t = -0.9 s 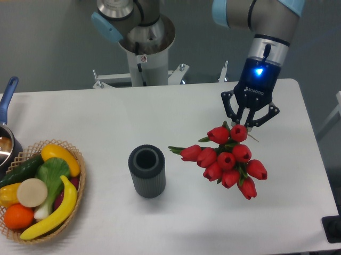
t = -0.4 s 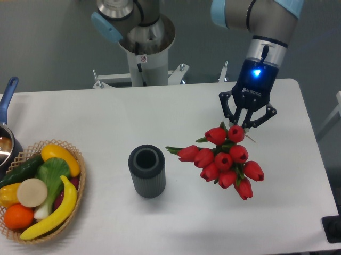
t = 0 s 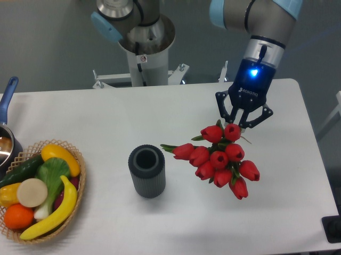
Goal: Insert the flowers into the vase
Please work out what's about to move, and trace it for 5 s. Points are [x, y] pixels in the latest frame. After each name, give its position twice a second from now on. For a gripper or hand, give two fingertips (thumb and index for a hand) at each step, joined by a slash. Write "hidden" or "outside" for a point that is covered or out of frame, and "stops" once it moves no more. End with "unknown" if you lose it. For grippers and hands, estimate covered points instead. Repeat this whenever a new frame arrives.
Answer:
red tulip bouquet: [219, 156] [202, 147] [157, 126] [137, 123] [117, 120] [115, 127] [121, 137] [128, 146] [135, 157] [145, 162] [151, 154]
dark pen: hidden hidden hidden hidden hidden hidden hidden [175, 222] [172, 222] [169, 220] [166, 200]
human hand: outside outside outside outside outside [58, 253]/[76, 251] [92, 243]/[111, 235] [145, 228]/[163, 211] [154, 226]/[173, 206] [151, 226]/[171, 204] [140, 207]/[170, 185]
gripper: [234, 140]/[226, 137] [225, 139]/[216, 136] [180, 137]/[173, 132] [149, 131]/[143, 125] [138, 139]/[132, 133] [137, 146]/[132, 140] [138, 149]/[133, 143] [144, 154]/[139, 148] [153, 163]/[145, 155] [161, 167]/[144, 148] [191, 146]/[164, 126]

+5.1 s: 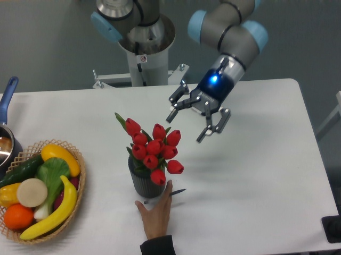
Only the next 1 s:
red tulip bouquet: [152, 152] [150, 151] [126, 158]
dark grey ribbed vase: [147, 171] [144, 173] [128, 176]
dark pen: [165, 196] [161, 192] [142, 204]
human hand: [137, 202]/[170, 181] [134, 193]/[164, 182] [118, 205]/[147, 190]
gripper: [197, 140]/[170, 122] [242, 113]/[210, 103] [283, 75]/[250, 73]

